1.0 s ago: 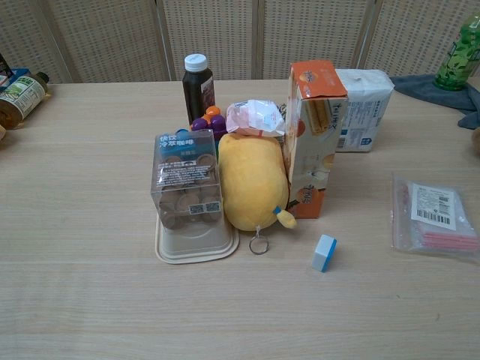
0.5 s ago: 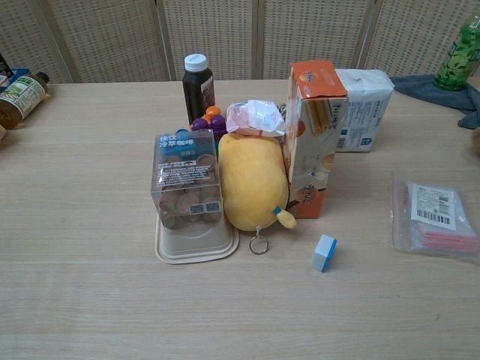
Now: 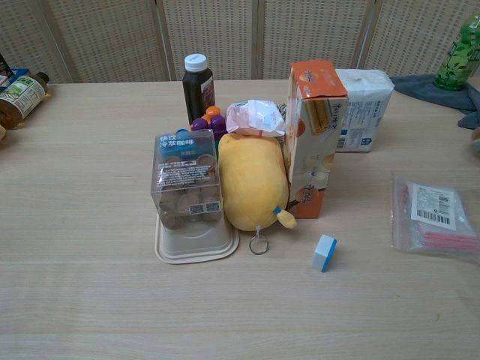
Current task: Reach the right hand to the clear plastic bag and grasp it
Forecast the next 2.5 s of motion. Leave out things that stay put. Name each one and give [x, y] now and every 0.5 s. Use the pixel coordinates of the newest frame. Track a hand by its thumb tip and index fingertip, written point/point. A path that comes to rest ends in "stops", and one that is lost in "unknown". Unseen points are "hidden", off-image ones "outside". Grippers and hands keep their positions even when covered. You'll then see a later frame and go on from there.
clear plastic bag with barcode label: [435, 218] [435, 218] [436, 217] [440, 217] [463, 223] [461, 141]
right hand: [478, 223]/[472, 137] [451, 247]/[422, 160] [444, 247]/[419, 167] [449, 244]/[427, 170] [457, 235]/[457, 191] [461, 156]/[465, 102]

